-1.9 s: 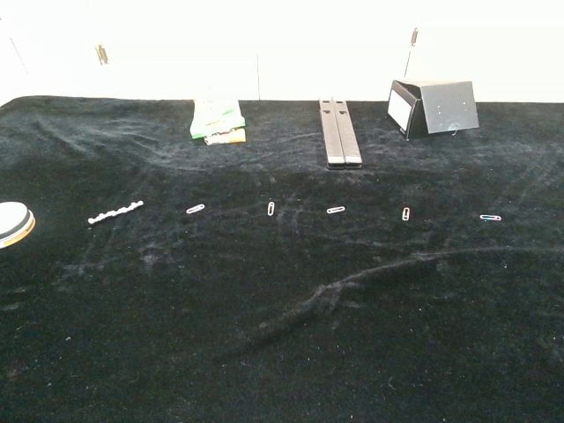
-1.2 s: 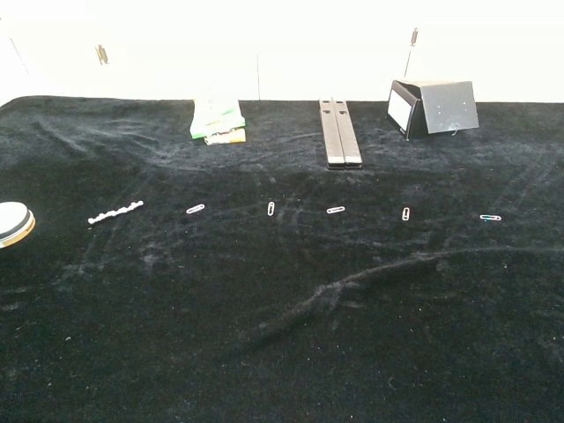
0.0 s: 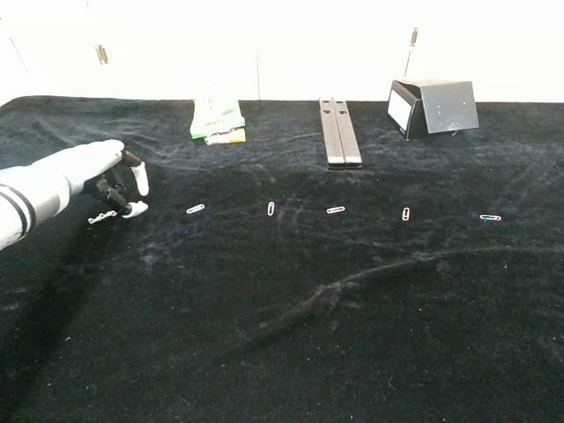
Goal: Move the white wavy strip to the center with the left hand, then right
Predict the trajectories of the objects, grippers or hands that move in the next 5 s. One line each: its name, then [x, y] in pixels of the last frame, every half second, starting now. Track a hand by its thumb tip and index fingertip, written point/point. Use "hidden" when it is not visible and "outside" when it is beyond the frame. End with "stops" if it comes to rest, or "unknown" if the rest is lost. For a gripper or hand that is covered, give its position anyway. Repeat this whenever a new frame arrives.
white wavy strip: [115, 212] [115, 212] [113, 211] [106, 190] [178, 183] [215, 187] [223, 197] [261, 185] [287, 192] [305, 195] [326, 206]
silver paper clip: [195, 209] [195, 209] [195, 209] [195, 209] [195, 209] [195, 209] [195, 207] [229, 197] [257, 201] [275, 202] [292, 211]
silver paper clip: [271, 209] [271, 209] [271, 209] [271, 209] [271, 209] [271, 209] [271, 209] [271, 209] [270, 207] [282, 207] [298, 218]
left robot hand: [146, 207]/[144, 194] [136, 211]/[135, 199] [131, 211]/[130, 207] [124, 188]/[123, 183] [196, 180]/[194, 176] [232, 183]/[229, 179] [239, 192]/[236, 188] [277, 182]/[274, 177] [303, 190]/[301, 186] [321, 193]/[319, 188] [345, 206]/[342, 201]

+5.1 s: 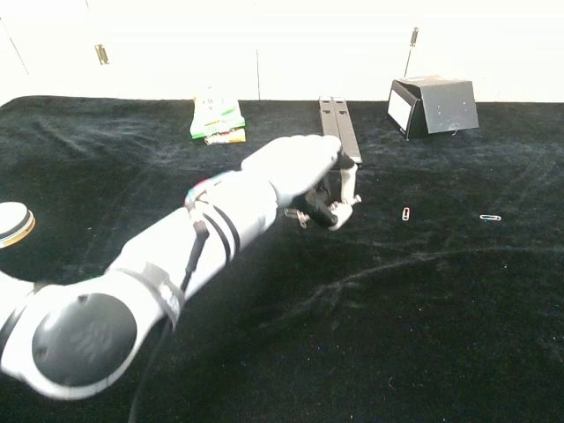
white wavy strip: [330, 209] [361, 257] [365, 265] [360, 263] [360, 263] [360, 263] [358, 260] [356, 258] [355, 255] [355, 253] [360, 248]
silver paper clip: [295, 213] [322, 262] [328, 269] [326, 263] [326, 263] [326, 263] [325, 265] [326, 265] [327, 263] [329, 263] [335, 258]
silver paper clip: [301, 220] [330, 269] [334, 274] [330, 270] [330, 270] [330, 270] [330, 270] [330, 270] [331, 268] [332, 268] [335, 263]
left robot hand: [350, 209]/[347, 204] [383, 258]/[379, 251] [385, 273]/[390, 236] [376, 289]/[405, 179] [123, 212]/[149, 104] outside outside outside outside outside outside
right robot hand: outside outside outside outside outside [484, 253]/[449, 219] [395, 263]/[373, 241] [358, 265]/[349, 253] [364, 256]/[356, 243] [366, 253]/[360, 243] [368, 251]/[377, 245]

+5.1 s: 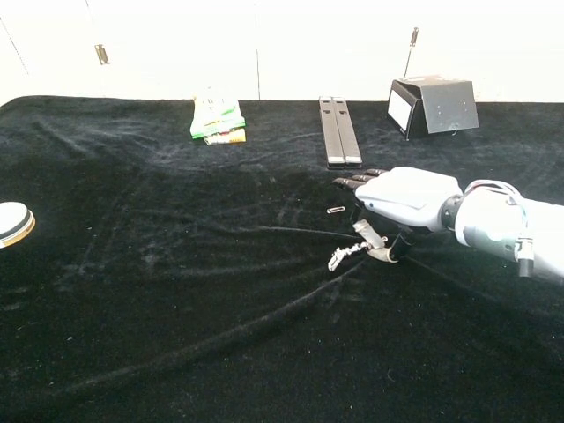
white wavy strip: [361, 247] [366, 241] [388, 216] [421, 191] [438, 194] [432, 197] [430, 192] [475, 203] [537, 258] [521, 264] [493, 273]
silver paper clip: [336, 257] [344, 256] [367, 232] [401, 207] [419, 210] [412, 214] [410, 208] [455, 219] [515, 273] [501, 282] [480, 293]
silver paper clip: [336, 263] [339, 263] [362, 238] [395, 213] [414, 215] [407, 218] [405, 212] [447, 221] [506, 275] [493, 284] [476, 288]
silver paper clip: [405, 213] [405, 213] [405, 213] [405, 213] [406, 213] [407, 212] [408, 206] [449, 215] [507, 267] [494, 278] [475, 288]
right robot hand: [368, 251]/[381, 246] [368, 241]/[388, 238] [391, 216]/[413, 211] [424, 191]/[447, 185] [442, 192]/[462, 187] [436, 197]/[454, 191] [434, 193]/[452, 187] [479, 204]/[505, 198] [541, 258]/[562, 251] [537, 258]/[553, 242] [562, 229]/[516, 141]
human hand: outside outside outside outside outside outside outside outside [20, 119]/[66, 108] [11, 97]/[51, 95] outside

